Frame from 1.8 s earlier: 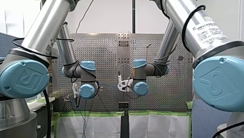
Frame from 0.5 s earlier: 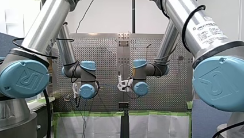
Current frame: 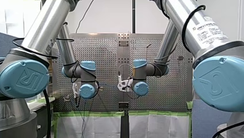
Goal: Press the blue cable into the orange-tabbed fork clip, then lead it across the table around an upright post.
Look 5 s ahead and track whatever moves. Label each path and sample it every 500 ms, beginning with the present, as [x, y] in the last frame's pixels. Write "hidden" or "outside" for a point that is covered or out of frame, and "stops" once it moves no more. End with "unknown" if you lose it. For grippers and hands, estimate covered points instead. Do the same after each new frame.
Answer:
robot's right gripper: [131, 81] [131, 81] [131, 81] [131, 81] [131, 81] [131, 81] [131, 81] [136, 84] [137, 97] [127, 87] [125, 88]

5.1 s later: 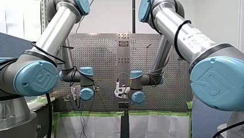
blue cable: [93, 100] [93, 102] [93, 105] [92, 107] [92, 105] [92, 104] stops
robot's left gripper: [92, 85] [87, 93] [89, 102] [86, 111] [88, 105] [89, 99] [88, 98] [89, 97] [89, 94] stops
robot's right gripper: [125, 89] [125, 92] [126, 89] [128, 92] [127, 95] [127, 97] [127, 97] [127, 96] [127, 96] [129, 97] [129, 99]

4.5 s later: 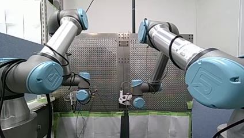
robot's left gripper: [89, 94] [88, 94] [89, 97] [84, 97] [85, 96] [85, 94] [85, 93] [84, 95] [86, 95] [86, 94] [89, 94]
robot's right gripper: [129, 97] [129, 99] [129, 99] [129, 98] [130, 94] [132, 92] [136, 91] [134, 93] stops

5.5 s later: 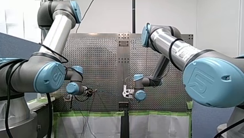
robot's left gripper: [91, 93] [91, 94] [89, 93] [89, 94] [88, 94] [88, 94] [94, 90] [98, 90] [99, 94] [100, 94] [100, 92]

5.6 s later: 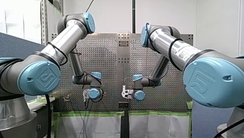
blue cable: [93, 102] [93, 102] [94, 100] [95, 95] [95, 92] [95, 90] [96, 86] [98, 83] [100, 79] [101, 77] [102, 75]
robot's left gripper: [101, 92] [102, 92] [102, 90] [106, 81] [110, 70] [111, 65] [112, 59] [115, 52] [117, 47] [120, 41] [122, 37]
robot's right gripper: [131, 92] [131, 92] [131, 91] [130, 81] [128, 70] [129, 58] [131, 50] [133, 45] [135, 37] [139, 35] [144, 34]

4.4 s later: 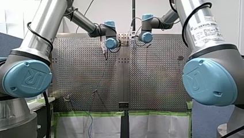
blue cable: [101, 77] [102, 75] [103, 75] [104, 75] [106, 75] [107, 76] [110, 76] [110, 76] [111, 77] [112, 77] [113, 78]
robot's left gripper: [119, 43] [121, 37] [124, 38] [128, 37] [132, 39] [134, 40] [136, 45] [137, 46] [138, 50] [137, 50] [136, 53]
robot's right gripper: [138, 35] [143, 34] [147, 31] [151, 31] [156, 32] [160, 32] [163, 34] [166, 41] [166, 47] [164, 58] [164, 68]

